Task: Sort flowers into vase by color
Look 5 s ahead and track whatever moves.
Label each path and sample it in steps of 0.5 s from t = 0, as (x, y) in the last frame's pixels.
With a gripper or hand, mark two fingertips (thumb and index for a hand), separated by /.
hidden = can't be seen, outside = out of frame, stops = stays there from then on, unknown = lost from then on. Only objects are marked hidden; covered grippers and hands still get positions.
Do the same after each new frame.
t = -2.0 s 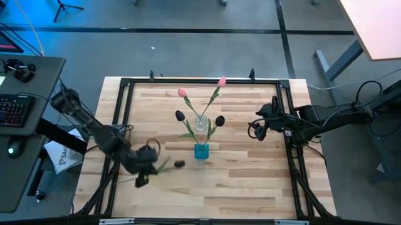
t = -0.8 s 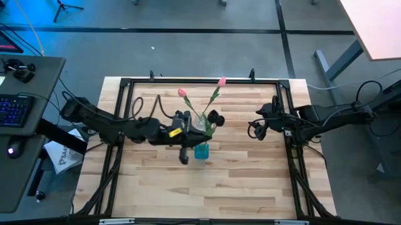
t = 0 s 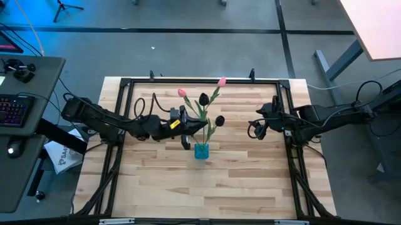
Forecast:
black tulip: (204, 119) (205, 121) (206, 131) (207, 135) stops
robot's left gripper: (207, 121)/(207, 121) (208, 123)/(208, 123) (208, 126)/(209, 130) (202, 124)/(203, 134) (181, 104)/(182, 115) (171, 97)/(173, 104) (162, 108)/(162, 108) (161, 113)/(161, 113) stops
robot's right gripper: (249, 122)/(256, 112) (249, 121)/(257, 111) (249, 119)/(256, 110) (247, 119)/(255, 110) (246, 118)/(254, 110) (246, 117)/(254, 109) (244, 120)/(250, 112) (250, 122)/(253, 118) (257, 127)/(257, 127) (254, 131)/(254, 131) (254, 131)/(254, 131)

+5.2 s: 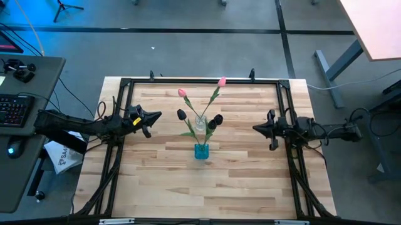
human hand: outside outside outside outside outside outside outside outside (1, 159)/(20, 151) (3, 153)/(22, 149) (5, 148)/(21, 146)
robot's left gripper: (161, 113)/(161, 113) (161, 113)/(161, 113) (161, 113)/(161, 113) (161, 113)/(161, 113) (159, 115)/(159, 115) (157, 122)/(157, 122) (157, 134)/(157, 134) stops

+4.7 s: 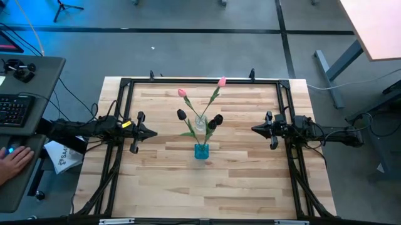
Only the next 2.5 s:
human hand: (4, 148)/(23, 147) (6, 148)/(20, 146) (3, 143)/(17, 137) (3, 143)/(16, 136) (1, 147)/(11, 136) (1, 148)/(10, 137)

